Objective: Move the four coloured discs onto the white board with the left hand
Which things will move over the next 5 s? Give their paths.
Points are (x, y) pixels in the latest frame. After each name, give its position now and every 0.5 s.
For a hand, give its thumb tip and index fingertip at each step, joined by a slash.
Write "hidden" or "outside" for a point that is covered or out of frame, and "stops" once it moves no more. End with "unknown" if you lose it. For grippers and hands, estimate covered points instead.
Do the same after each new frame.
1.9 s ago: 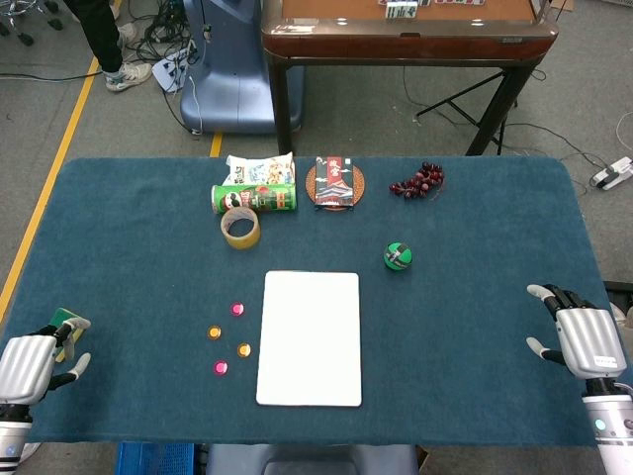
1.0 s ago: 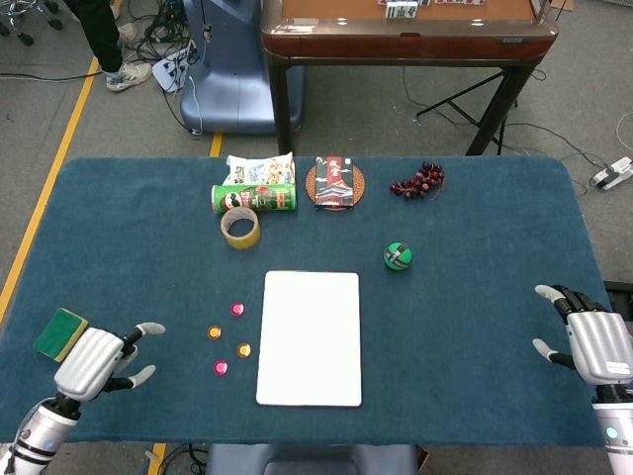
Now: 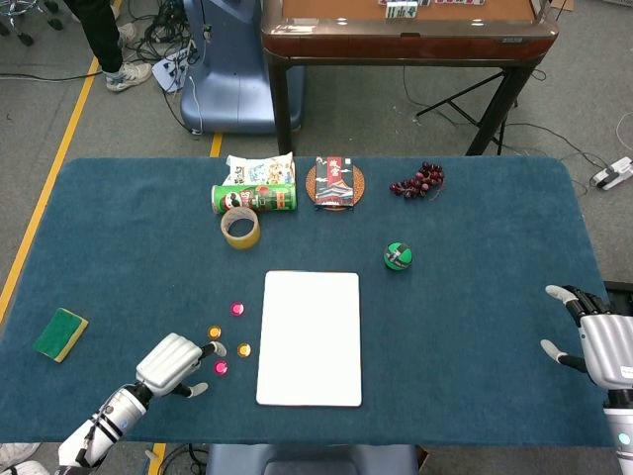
pink disc: (221, 367) (221, 367) (221, 367) (221, 367) (221, 367) (221, 367) (221, 367) (221, 367) (222, 365) (239, 353) (271, 356)
left robot hand: (207, 386)/(224, 354) (211, 387)/(225, 359) (214, 384)/(227, 359) (216, 381)/(228, 358) (217, 379)/(228, 357) (217, 378)/(227, 357) (217, 377)/(225, 358) (218, 376)/(225, 359) (219, 372)/(226, 356) (236, 361)/(243, 344) (267, 364)/(277, 348)
right robot hand: (542, 341)/(547, 289) (540, 342)/(545, 289) (539, 342)/(542, 290) (537, 343)/(540, 290) (535, 343)/(538, 290) (535, 343)/(537, 291) (535, 343)/(537, 291) (535, 343)/(537, 291) (536, 343)/(538, 290) (538, 343)/(541, 290) (553, 343)/(560, 289)

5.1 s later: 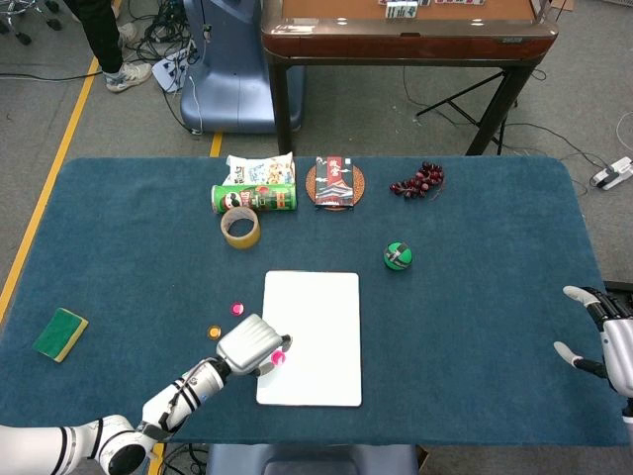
pink disc: (278, 357) (301, 356) stops
pink disc: (237, 309) (237, 309) hidden hidden hidden (237, 309) (237, 309) (237, 309) (236, 311) (244, 313) (276, 325)
left robot hand: (273, 365)/(284, 349) (286, 369)/(305, 348) (266, 346)/(283, 323) (248, 327)/(259, 307) (246, 320)/(254, 301) (238, 317)/(245, 299) (237, 319)/(244, 301) (235, 318)/(241, 301) (234, 318)/(240, 303) (242, 321)/(247, 305) (273, 333)/(282, 317)
right robot hand: (556, 343)/(565, 289) (567, 344)/(580, 289) (563, 344)/(574, 289) (554, 343)/(562, 289) stops

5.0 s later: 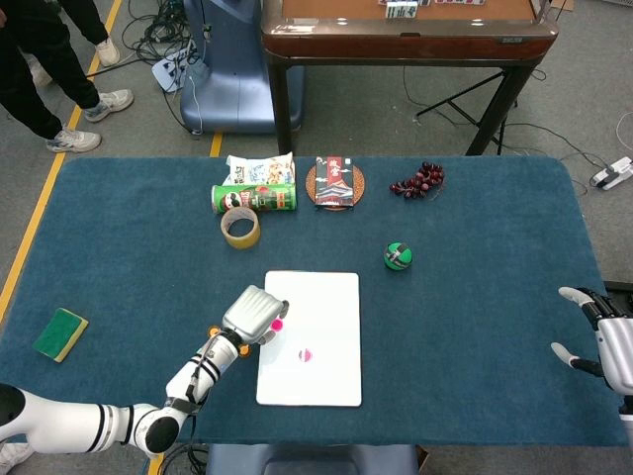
pink disc: (276, 325) (287, 329) (292, 331) stops
left robot hand: (273, 333)/(282, 317) (284, 337)/(293, 321) (280, 340)/(292, 320) (264, 341)/(277, 319) (240, 353)/(252, 332) (243, 359)/(253, 338) (244, 362)/(252, 341) (242, 361)/(249, 341) (240, 360)/(246, 342) (241, 360)/(247, 343) (245, 355)/(249, 338)

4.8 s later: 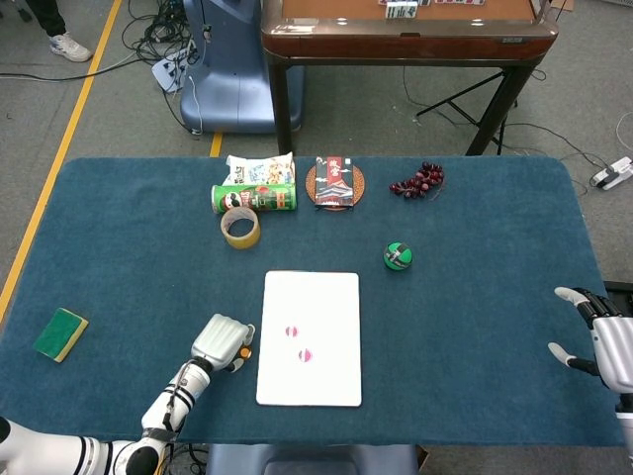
orange disc: (245, 352) (251, 340) (261, 324) (277, 304) (293, 293) (310, 295) (319, 297) stops
left robot hand: (242, 360)/(247, 343) (248, 348)/(253, 331) (258, 333)/(263, 315) (274, 313)/(280, 295) (291, 302)/(296, 285) (307, 303)/(313, 286) (310, 302)/(320, 279) (278, 306)/(287, 280) (246, 325)/(253, 301) (230, 339)/(238, 314) (219, 342)/(226, 319)
right robot hand: (550, 344)/(556, 290) (550, 344)/(556, 290) (552, 344)/(560, 290) (557, 344)/(565, 290) (560, 344)/(569, 289) (561, 344)/(571, 289) (563, 344)/(574, 289) (560, 344)/(569, 289) (554, 344)/(562, 290) stops

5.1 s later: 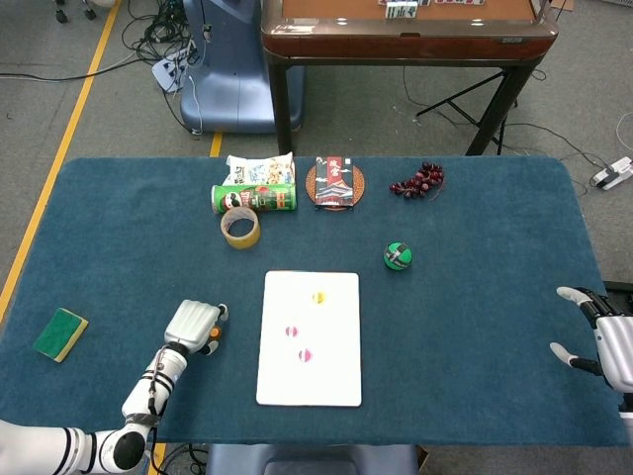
orange disc: (215, 332) (215, 332) (215, 332) (214, 332) (219, 332) (246, 321) (280, 320) (312, 321) (328, 317) (336, 313) (343, 312)
left robot hand: (217, 342)/(224, 320) (212, 341)/(217, 322) (213, 340)/(217, 323) (214, 340)/(216, 325) (217, 339)/(220, 323) (244, 330)/(248, 312) (278, 329)/(283, 311) (310, 330)/(316, 312) (325, 326)/(331, 309) (333, 322)/(339, 305) (341, 320)/(346, 304)
right robot hand: (552, 344)/(558, 290) (552, 344)/(559, 290) (552, 344)/(559, 290) (552, 344)/(559, 290) (552, 344)/(559, 290) (553, 344)/(561, 289) (563, 343)/(573, 288) (582, 342)/(598, 287) (596, 341)/(617, 287) stops

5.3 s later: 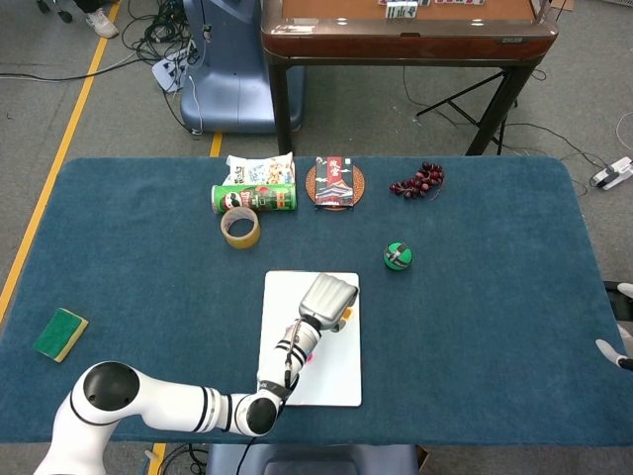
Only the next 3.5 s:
left robot hand: (344, 322)/(349, 306) (339, 320)/(351, 292) (303, 315)/(314, 285) (243, 304)/(253, 270) (169, 304)/(175, 267) (122, 321)/(124, 283) (95, 343)/(94, 305) (81, 351)/(78, 315)
right robot hand: (597, 341)/(619, 287) (597, 341)/(618, 287) (589, 341)/(606, 287) (573, 342)/(586, 287) (556, 342)/(563, 289) stops

